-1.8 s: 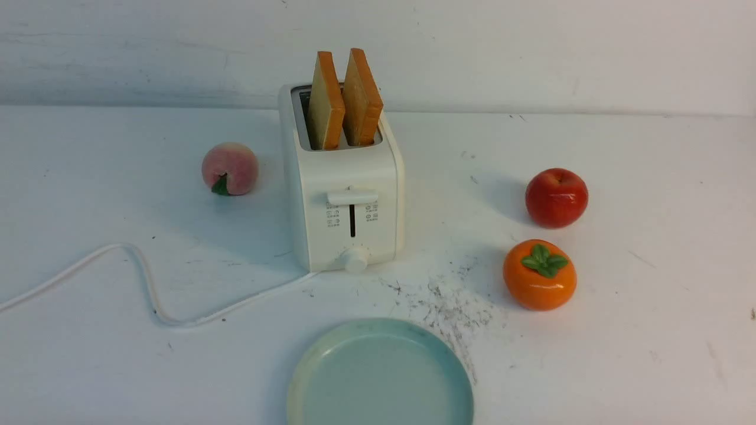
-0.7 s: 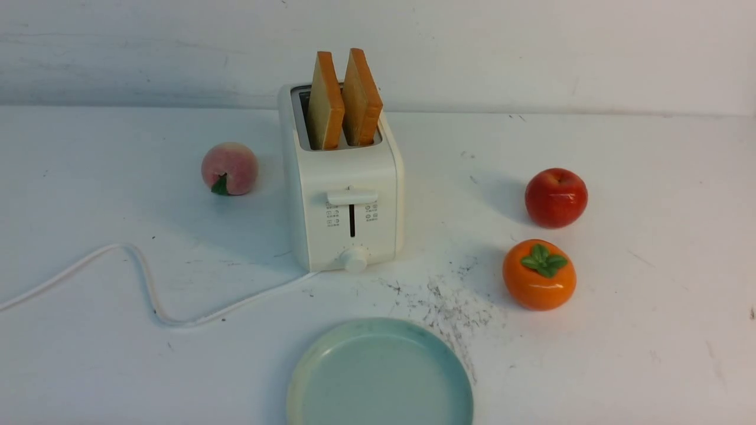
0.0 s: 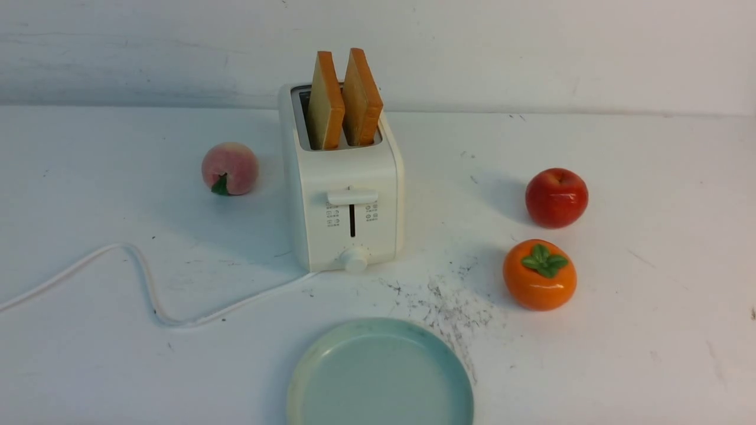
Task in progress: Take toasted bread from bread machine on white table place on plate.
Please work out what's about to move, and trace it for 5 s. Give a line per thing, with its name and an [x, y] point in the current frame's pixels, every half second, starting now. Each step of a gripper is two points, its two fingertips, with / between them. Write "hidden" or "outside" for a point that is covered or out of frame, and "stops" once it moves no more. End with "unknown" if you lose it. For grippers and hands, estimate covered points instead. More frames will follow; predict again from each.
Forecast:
toasted bread slice: [361, 102] [361, 102] [361, 102] [361, 102] [361, 102] [361, 102] [361, 101] [422, 60] [562, 55] [559, 221] [415, 348]
robot's left gripper: outside outside [33, 411]/[13, 388] [21, 404]/[4, 382] outside/[58, 414] outside/[61, 416] outside/[60, 417] outside outside stops
robot's right gripper: outside outside outside [637, 215]/[638, 214] [420, 114]/[421, 114] [366, 105]/[390, 100] [363, 110]/[391, 104] [397, 62]/[406, 60] outside [571, 299]/[581, 297] [446, 342]/[454, 343]

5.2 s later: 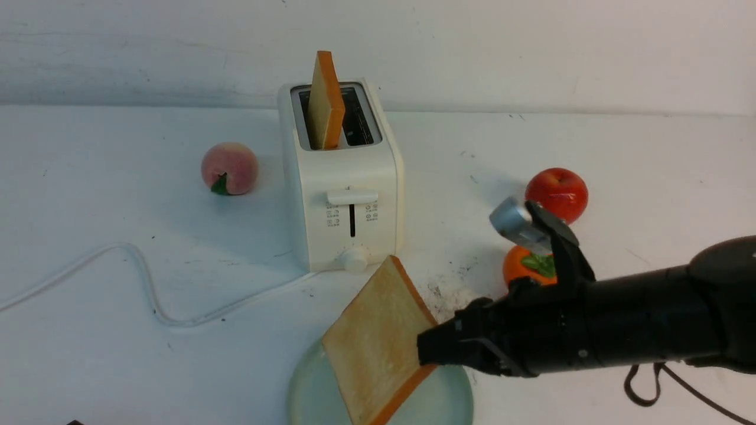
toasted bread slice: [382, 345] [373, 374] [387, 397] stops
robot's left gripper: outside outside outside outside [162, 226]/[162, 226] [287, 184]/[287, 184] [319, 47]/[319, 47] [320, 93]/[338, 92] [313, 107]/[357, 104] [315, 105]/[348, 106] [325, 47]/[334, 47]
robot's right gripper: [421, 347]/[428, 348] [402, 386]/[424, 390] [414, 379]/[460, 368] [504, 263]/[537, 238] outside outside outside outside outside stops

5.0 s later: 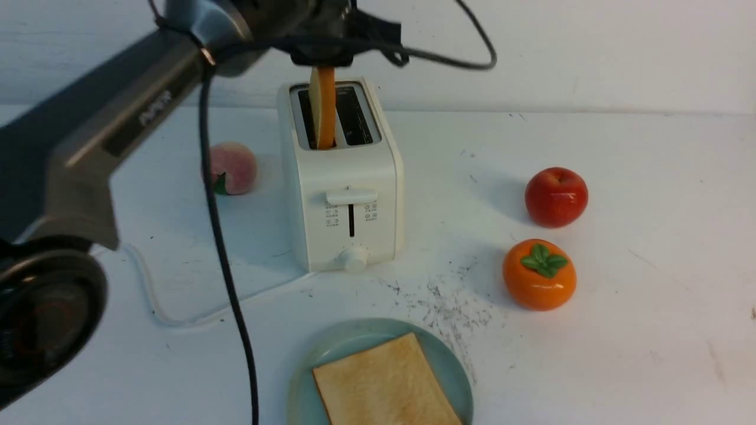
toasted bread slice: [323, 100] hidden [307, 351] [365, 362] [398, 367] [394, 370] [374, 378] stops
robot's left gripper: [325, 47]/[334, 47] outside [279, 317]/[289, 316] [384, 352]/[392, 351] [380, 347]/[388, 345] [366, 356]/[395, 355] [327, 357]/[366, 362] [265, 371]/[300, 370] [294, 334]/[294, 334] stops

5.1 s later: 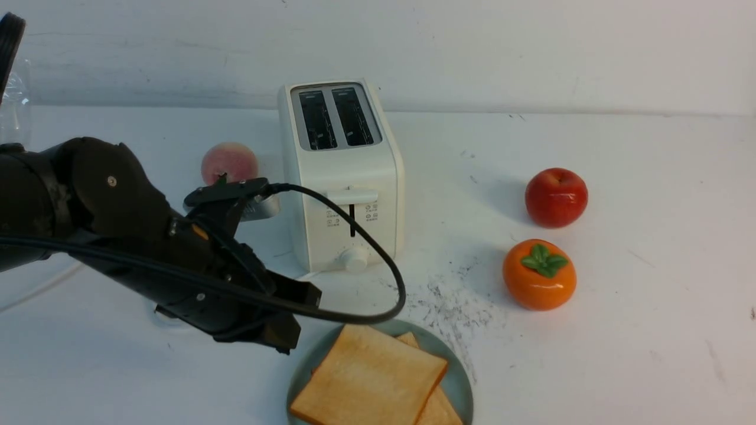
robot's left gripper: [294, 339]/[294, 339] [294, 339]/[294, 339] [293, 352]/[293, 352] [273, 277]/[274, 277] outside outside [66, 423]/[69, 424] outside outside outside outside

